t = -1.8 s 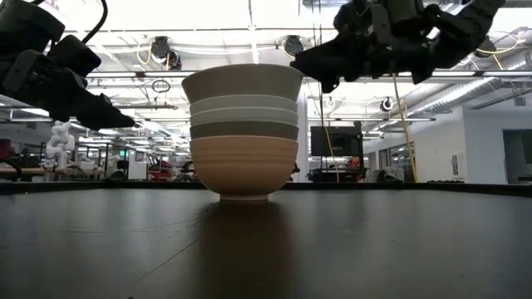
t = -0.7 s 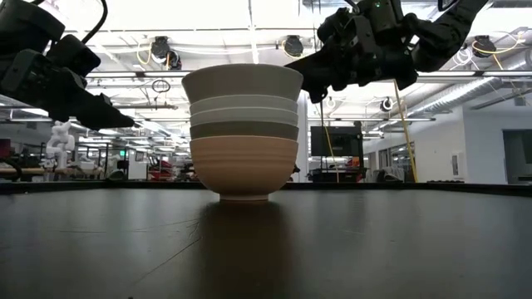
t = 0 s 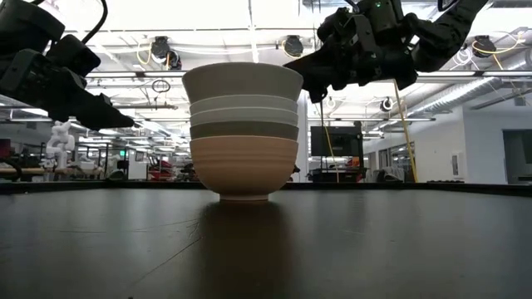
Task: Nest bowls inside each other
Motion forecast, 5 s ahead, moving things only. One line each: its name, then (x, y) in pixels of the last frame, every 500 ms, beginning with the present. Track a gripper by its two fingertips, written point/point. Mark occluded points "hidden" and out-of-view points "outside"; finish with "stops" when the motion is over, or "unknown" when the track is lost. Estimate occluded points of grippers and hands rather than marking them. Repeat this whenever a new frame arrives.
left gripper: (134, 123)/(110, 100) (134, 123)/(110, 100) (133, 123)/(110, 100) (132, 129)/(111, 104) (132, 131)/(111, 106) (133, 129)/(111, 104) (136, 128)/(111, 103) (134, 130)/(111, 104) (131, 130)/(111, 106) (116, 125)/(109, 104) (83, 119)/(99, 89)
right gripper: (281, 66)/(315, 102) (263, 47)/(299, 77) (258, 64)/(293, 96) (254, 61)/(287, 91) (274, 61)/(304, 88) (330, 63)/(355, 89) (367, 85)/(395, 109) (387, 91)/(413, 120) (398, 86)/(420, 123) (400, 95)/(422, 128) (400, 95)/(422, 128)

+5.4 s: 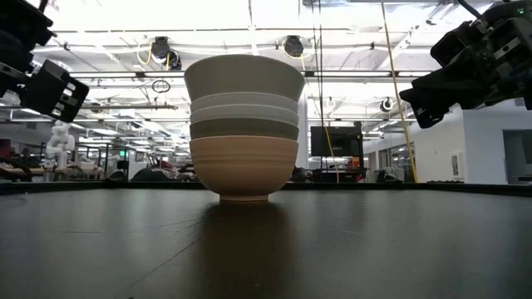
pale green bowl: hidden hidden hidden hidden hidden hidden hidden (66, 36) (188, 2) (254, 2) (245, 12)
left gripper: (68, 120)/(87, 88) (39, 81)/(73, 54) (8, 95)/(27, 86) (4, 105)/(22, 96) (10, 112)/(28, 103) (23, 109)/(47, 94) (43, 93)/(74, 78) (66, 60)/(103, 61) outside (223, 5)/(210, 17) (217, 10)/(204, 20)

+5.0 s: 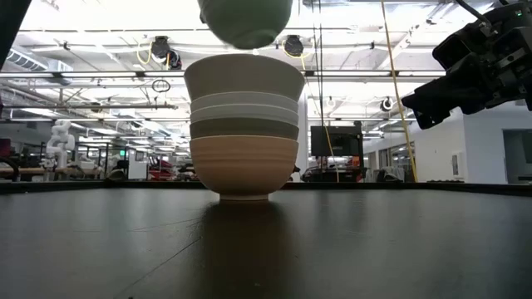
pale green bowl: (245, 12) (244, 27) (252, 37) (250, 61) (249, 81) (250, 85) (251, 87) stops
left gripper: (217, 10)/(204, 20) (227, 27)/(218, 34) (237, 35)/(230, 42) (240, 60)/(233, 67) (242, 80)/(235, 86) (242, 83)/(234, 90) (241, 83)/(232, 90) (242, 81)/(230, 90) (234, 58)/(214, 61) (219, 13)/(194, 12) (198, 35)/(169, 50)

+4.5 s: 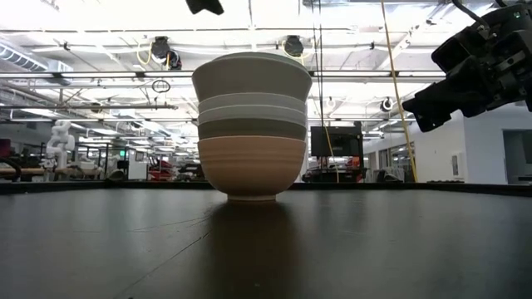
left gripper: (219, 13)/(194, 12) (198, 35)/(169, 50) (177, 54)/(144, 84) (159, 64)/(127, 98) (146, 71)/(115, 102) (135, 76)/(104, 106) (132, 80)/(103, 106) (130, 84)/(102, 107) (128, 88)/(101, 110) (127, 88)/(101, 111) (127, 92)/(100, 113)
right gripper: (402, 105)/(424, 131) (401, 105)/(423, 132) (401, 105)/(423, 133) (400, 105)/(423, 132) (399, 100)/(421, 129) (400, 94)/(420, 124) (407, 79)/(425, 112) (415, 63)/(431, 101) (415, 63)/(435, 101) (414, 67)/(436, 105) (414, 66)/(437, 107)

